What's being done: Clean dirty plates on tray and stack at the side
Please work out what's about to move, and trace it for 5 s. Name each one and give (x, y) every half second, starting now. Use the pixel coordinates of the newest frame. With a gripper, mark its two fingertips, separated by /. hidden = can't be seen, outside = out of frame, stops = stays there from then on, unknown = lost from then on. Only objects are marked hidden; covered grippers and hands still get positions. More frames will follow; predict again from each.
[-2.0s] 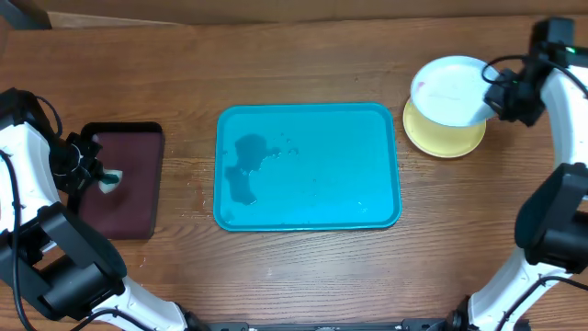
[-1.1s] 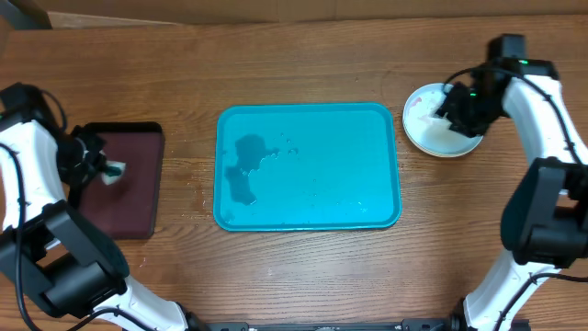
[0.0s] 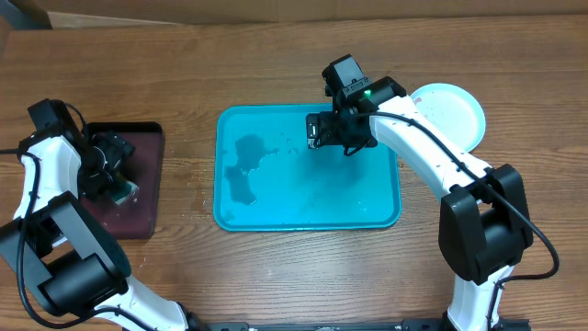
green sponge: (121, 189) (122, 190) (124, 192) (126, 193) (127, 193) (127, 191) (127, 190) (127, 190) hidden hidden (134, 190)
robot's left gripper: (106, 187)/(130, 155) (106, 189)/(120, 172) (117, 190)/(118, 189) (106, 195)/(126, 170) (119, 191)/(122, 188) (118, 191)/(124, 184) (106, 191)/(125, 168) (102, 200)/(130, 168) (128, 192)/(136, 182) (133, 199)/(143, 186) (119, 200)/(145, 167)

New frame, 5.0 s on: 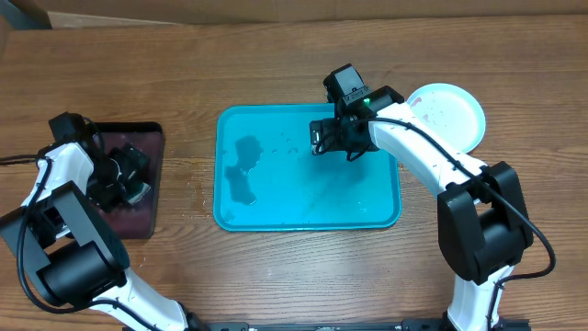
green sponge: (134, 190) (130, 189) (130, 185) (130, 186) (123, 180) stops
robot's left gripper: (119, 200)/(145, 167) (112, 192)/(131, 168) (116, 175)/(117, 174) (105, 201)/(133, 169) (77, 169)/(106, 132) (93, 201)/(124, 166) (95, 188)/(130, 157) (59, 145)/(98, 110) (76, 152)/(116, 119) (76, 160)/(126, 122) (86, 160)/(134, 123)
robot's right gripper: (316, 146)/(355, 143) (316, 146)/(355, 143) (316, 146)/(355, 144) (315, 146)/(356, 144) (315, 146)/(356, 144) (316, 148)/(356, 145) (315, 145)/(355, 143) (314, 144)/(355, 142) (332, 139)/(380, 138) (368, 211)/(426, 205) (373, 212)/(432, 208)

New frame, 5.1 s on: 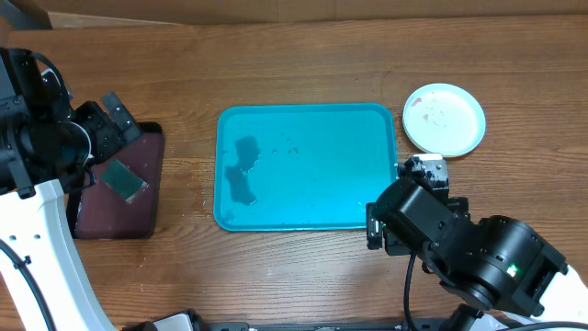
robot's left gripper: (86, 160)/(134, 123) (86, 160)/(134, 123) (86, 160)/(134, 123) (86, 160)/(134, 123) (86, 160)/(134, 123) (86, 160)/(134, 123) (86, 160)/(134, 123) (86, 160)/(134, 123) (86, 166)/(134, 128) (144, 142)/(195, 129) (165, 196)/(209, 186)
robot's right gripper: (375, 214)/(434, 210) (385, 225)/(445, 220) (424, 173)/(475, 176) (430, 186)/(475, 181) (437, 181)/(484, 172) (444, 180)/(491, 182) (449, 182)/(497, 187) stops

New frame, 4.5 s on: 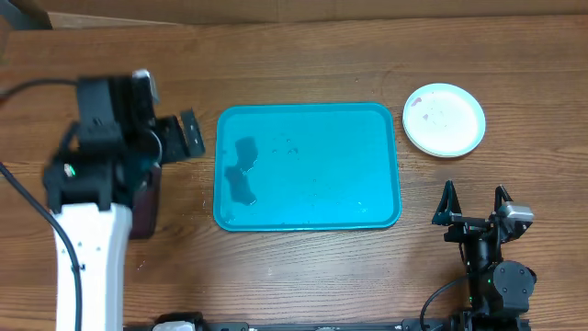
robot's left gripper: (144, 142)/(195, 129) (165, 196)/(209, 186) (168, 200)/(211, 193) (160, 199)/(206, 193) stops

